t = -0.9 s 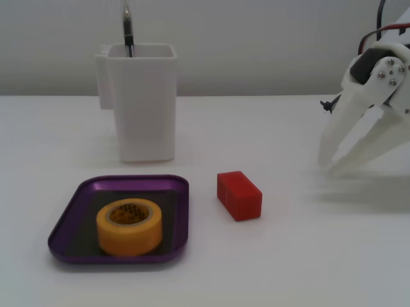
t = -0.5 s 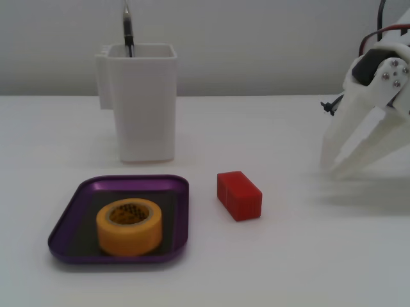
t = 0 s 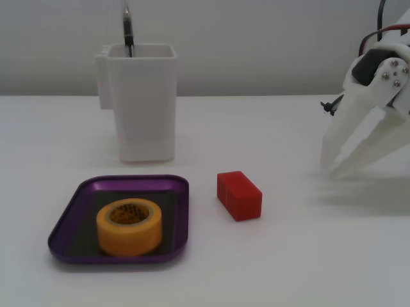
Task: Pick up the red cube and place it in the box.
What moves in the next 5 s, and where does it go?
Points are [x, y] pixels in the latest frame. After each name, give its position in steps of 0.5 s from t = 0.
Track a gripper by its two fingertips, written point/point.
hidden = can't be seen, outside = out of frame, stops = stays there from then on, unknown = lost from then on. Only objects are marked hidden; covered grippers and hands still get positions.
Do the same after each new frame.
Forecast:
red block: [239, 195] [239, 195] [239, 195] [239, 195] [239, 195] [239, 195] [227, 161] [204, 119] [168, 131] [159, 161] [161, 177]
white robot gripper: [325, 168]/[332, 176] [313, 127]/[320, 136] [300, 86]/[307, 96] [245, 125]/[283, 127] [228, 182]/[269, 175] [222, 213]/[265, 204] [208, 177]/[247, 174] [181, 130]/[219, 137] [146, 140]/[180, 153] [137, 167]/[172, 181] [137, 186]/[174, 198]

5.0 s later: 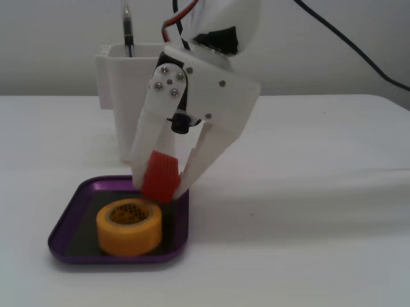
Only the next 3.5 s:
red block: [161, 177] [161, 178] [152, 189] stops
purple tray: [122, 219] [122, 219] [111, 219] [117, 218] [122, 216] stops
yellow tape roll: [129, 227] [129, 227] [117, 228] [123, 226] [130, 223] stops
white robot gripper: [137, 186]/[174, 198] [137, 187]/[174, 200] [129, 195]/[166, 208] [123, 169]/[173, 188] [118, 143]/[179, 168] [134, 55]/[208, 91] [261, 6]/[310, 65] [268, 115]/[314, 161]

